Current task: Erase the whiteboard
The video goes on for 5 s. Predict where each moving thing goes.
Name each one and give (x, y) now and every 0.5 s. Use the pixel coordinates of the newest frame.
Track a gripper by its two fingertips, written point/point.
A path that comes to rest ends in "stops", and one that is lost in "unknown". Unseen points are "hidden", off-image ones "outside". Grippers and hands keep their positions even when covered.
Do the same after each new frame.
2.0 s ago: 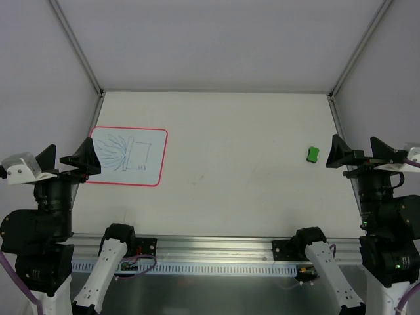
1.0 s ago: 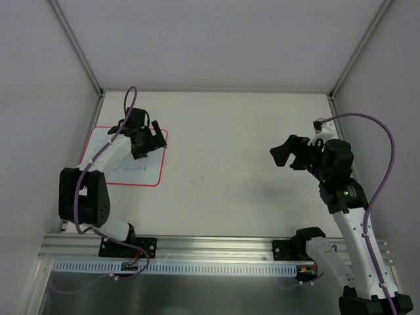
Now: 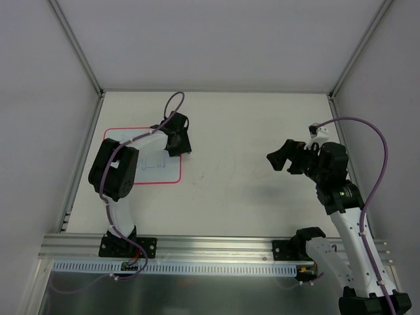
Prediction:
red-framed whiteboard: (141, 156) (200, 165) stops
green bone-shaped eraser: hidden hidden hidden (313, 155) (315, 154) (314, 154) (314, 154) (314, 154) (314, 154) (308, 153) (279, 152)
robot's left gripper: (181, 155)/(189, 152) (239, 169)/(248, 169) (205, 140)/(226, 137) (149, 155)/(171, 149) (144, 159)/(167, 155) (144, 160)/(166, 156) stops
robot's right gripper: (268, 155)/(288, 156) (274, 154)/(295, 156) (291, 149)/(311, 160) (304, 147)/(320, 157) (308, 152)/(320, 157) (306, 151)/(319, 156) (306, 145)/(320, 149) (308, 149)/(320, 152) (307, 149)/(318, 152) (309, 151)/(315, 153) (278, 143)/(284, 144)

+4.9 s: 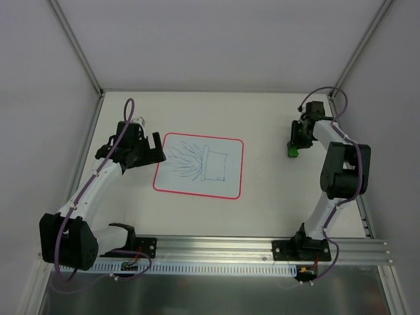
red-framed whiteboard: (200, 165) (200, 165) (200, 165) (203, 165) (215, 163) (218, 162) (222, 161) stops
green bone-shaped eraser: (293, 150) (226, 161) (221, 166) (221, 169) (232, 166) (212, 172) (234, 167) (232, 169) (228, 167) (218, 174) (253, 176)
robot's left gripper: (143, 162)/(165, 157) (142, 169)/(161, 163) (148, 172)/(157, 169) (159, 171)/(160, 171) (173, 175)/(174, 175) (176, 175)/(177, 175) (181, 175)/(181, 175) stops
robot's right gripper: (290, 146)/(296, 147) (224, 157)/(230, 156) (217, 167)/(222, 166) (218, 166)/(223, 165) (230, 163)/(235, 162) (206, 171)/(211, 169) (235, 164)/(240, 163) (224, 169)/(229, 168) (243, 163)/(248, 164) (213, 173)/(218, 172) (252, 173)/(257, 174)

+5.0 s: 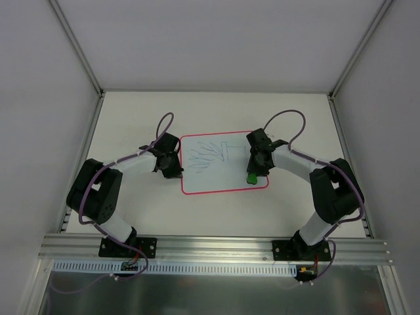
green bone-shaped eraser: (253, 177) (248, 156) (224, 153) (233, 150) (217, 164) (229, 159) (218, 162) (215, 166) (227, 163) (208, 171) (195, 178)
robot's right gripper: (252, 173)/(257, 174) (247, 153)/(252, 154) (227, 144)/(232, 144) (226, 148)/(231, 148) (216, 160)/(221, 159) (224, 159)/(229, 159) (223, 154)/(228, 153) (198, 174)/(202, 172) (230, 159)/(235, 158) (193, 175)/(198, 173) (192, 176)/(197, 174)

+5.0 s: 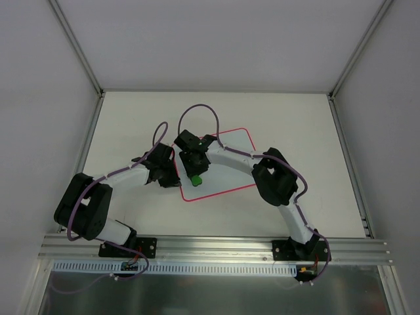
red-framed whiteboard: (217, 163) (217, 163) (217, 163) (215, 164) (208, 165) (206, 165) stops
green bone-shaped eraser: (195, 178) (198, 177) (199, 177) (196, 176) (188, 176) (184, 175) (184, 175) (184, 175) (164, 165) (181, 160) (189, 154)
robot's left gripper: (178, 184)/(181, 183) (169, 180)/(188, 173) (180, 176)/(201, 171) (182, 178)/(203, 173) (181, 178)/(202, 174) (174, 177)/(193, 173) (178, 174)/(190, 172) (181, 174)/(186, 173) (162, 164)/(167, 163) (188, 157)/(193, 157) (165, 151)/(170, 150)
robot's right gripper: (192, 176)/(197, 174) (209, 165)/(224, 161) (258, 162)/(268, 163) (259, 165)/(263, 166) (252, 171)/(252, 171) (249, 173)/(249, 173) stops

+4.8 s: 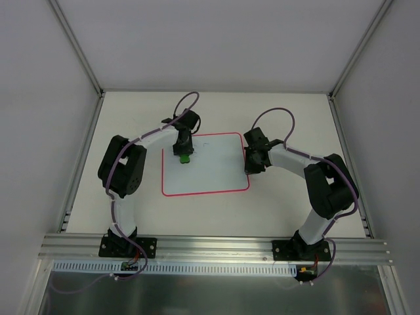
green bone-shaped eraser: (184, 156) (196, 151) (197, 147) (193, 152) (199, 160) (181, 160) (189, 165) (174, 163) (154, 160) (142, 156) (139, 156)
robot's left gripper: (181, 155)/(186, 154) (171, 148)/(176, 148) (206, 148)/(211, 149) (184, 150)/(189, 150) (206, 161)/(211, 162) (177, 160)/(182, 159) (194, 167)/(199, 168) (171, 161)/(176, 160) (146, 164)/(151, 162) (137, 153)/(143, 152) (133, 156)/(144, 153)
robot's right gripper: (248, 173)/(248, 173) (247, 172)/(247, 172) (247, 172)/(247, 172) (247, 172)/(247, 172) (247, 172)/(247, 172) (247, 172)/(247, 172) (247, 172)/(247, 172) (247, 172)/(247, 172) (247, 172)/(247, 172) (246, 165)/(264, 165) (260, 158)/(283, 158)

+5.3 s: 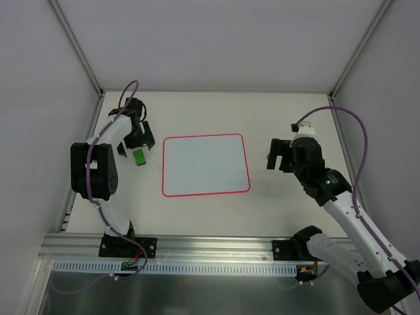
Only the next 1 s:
robot's left gripper: (127, 155)/(148, 149) (95, 133)/(123, 123) (64, 145)/(97, 136)
robot's right gripper: (269, 156)/(294, 156) (306, 138)/(336, 140) (328, 137)/(363, 140)

